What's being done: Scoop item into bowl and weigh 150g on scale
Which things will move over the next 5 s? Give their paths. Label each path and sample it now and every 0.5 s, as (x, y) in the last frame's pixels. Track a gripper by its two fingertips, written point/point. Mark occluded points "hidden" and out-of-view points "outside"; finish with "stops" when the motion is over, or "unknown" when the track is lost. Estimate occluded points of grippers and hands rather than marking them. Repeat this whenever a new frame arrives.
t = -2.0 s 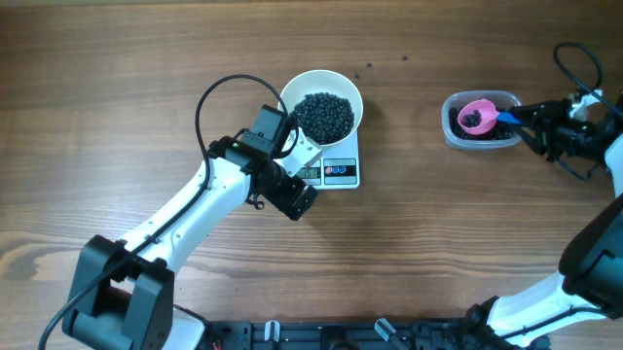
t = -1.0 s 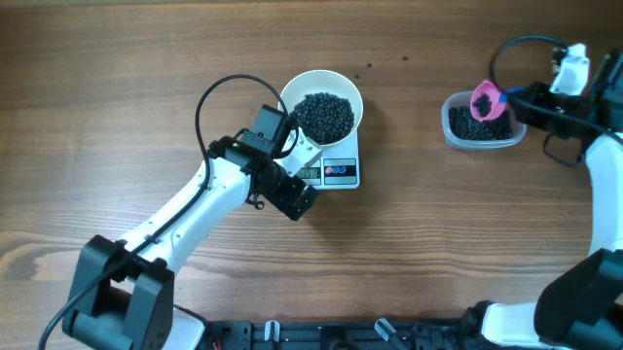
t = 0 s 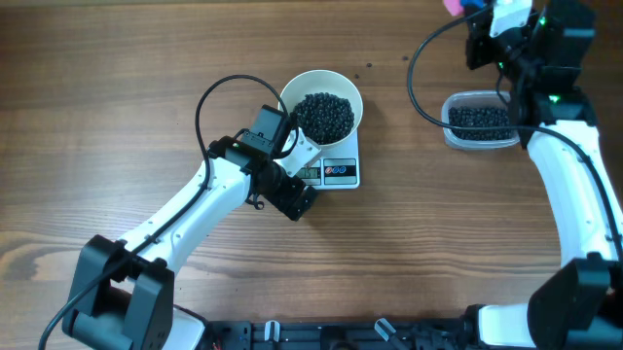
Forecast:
pink scoop with blue handle: (463, 3) (412, 7) (368, 27) (353, 74) (343, 81) (332, 92) (330, 97) (327, 106) (342, 94) (341, 88) (342, 85)
robot's right gripper: (466, 8)/(470, 6) (387, 41)/(390, 38) (378, 38)/(380, 36) (365, 78)/(367, 76) (347, 87)/(348, 84) (339, 99)/(340, 96) (339, 102)/(341, 99) (339, 109)/(340, 106) (354, 95)/(356, 92) (353, 88)/(355, 86) (355, 86)/(356, 83)

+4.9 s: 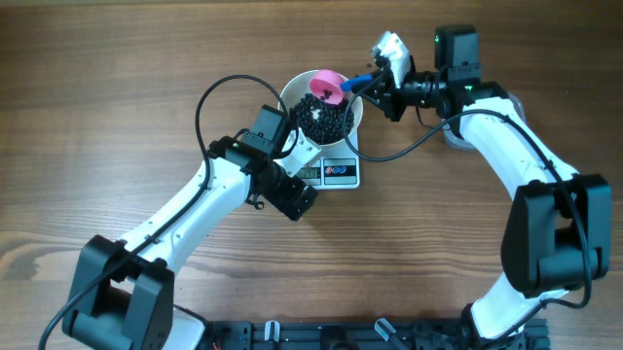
pink scoop with blue handle: (342, 86) (344, 84) (349, 84) (348, 81) (348, 80) (344, 77) (350, 70) (413, 67) (475, 64) (502, 74) (507, 92)
robot's right gripper: (354, 88)/(355, 85) (355, 87)/(357, 84) (359, 88)/(360, 85) (358, 85)/(360, 81) (359, 84)/(361, 81) (357, 81)/(358, 78) (365, 76)/(366, 73) (366, 75)/(367, 72) (451, 27)/(453, 27) (535, 90)/(536, 93) (511, 91)/(512, 94)

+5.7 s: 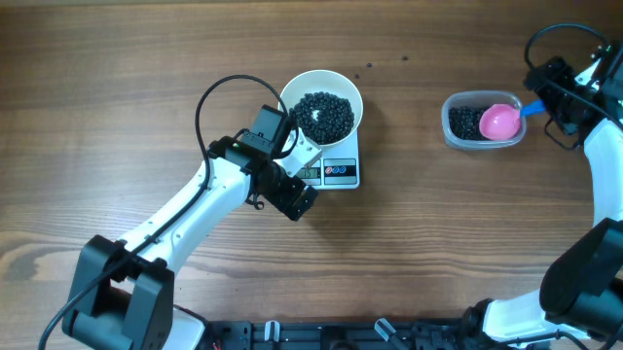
white bowl of black beans: (321, 108) (321, 108) (321, 108) (321, 108) (321, 108) (321, 108) (321, 108) (321, 108) (321, 108) (325, 100) (329, 90)
robot's left gripper: (277, 177)/(310, 205) (277, 177)/(310, 205) (277, 177)/(310, 205) (277, 177)/(310, 205) (277, 177)/(310, 205) (277, 177)/(310, 206) (277, 177)/(310, 206) (277, 177)/(310, 206) (277, 177)/(310, 206) (265, 172)/(299, 201) (266, 133)/(300, 165)
robot's right gripper: (532, 73)/(559, 106) (528, 25)/(553, 55) (495, 41)/(513, 56) (545, 134)/(588, 164) (548, 162)/(620, 169) (479, 171)/(522, 185) stops

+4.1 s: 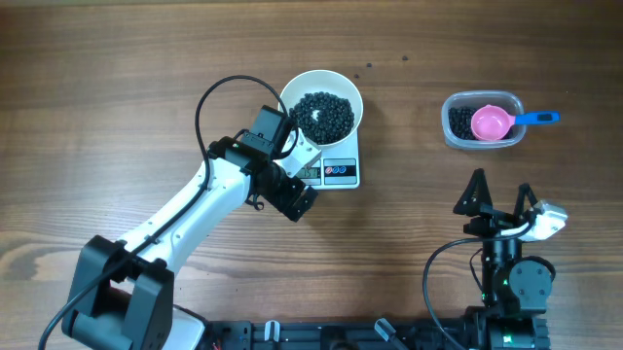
white bowl of black beans: (321, 108) (326, 98) (330, 88) (340, 76) (350, 63) (358, 53) (358, 53) (358, 53) (358, 53) (360, 55) (363, 58)
robot's left gripper: (277, 177)/(310, 206) (261, 171)/(296, 200) (296, 84)/(332, 119) (308, 30)/(353, 67) (308, 36)/(352, 72) (270, 28)/(322, 49) (258, 59)/(305, 48) (203, 19)/outside (293, 42)/(328, 35) (320, 63)/(340, 61) (324, 66)/(334, 65)

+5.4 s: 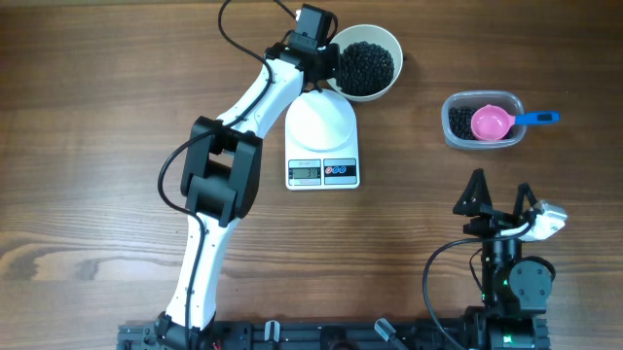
white bowl of black beans: (364, 63) (358, 53) (326, 112) (324, 111) stops
robot's left gripper: (330, 62)/(330, 62) (312, 63)/(312, 63) (286, 107)/(286, 107) (284, 112)/(284, 112) (259, 117)/(305, 114) (237, 106)/(290, 93) (242, 109)/(294, 94) (115, 145)/(179, 129) (151, 154)/(194, 144) (149, 172)/(190, 170) (168, 195)/(203, 180)

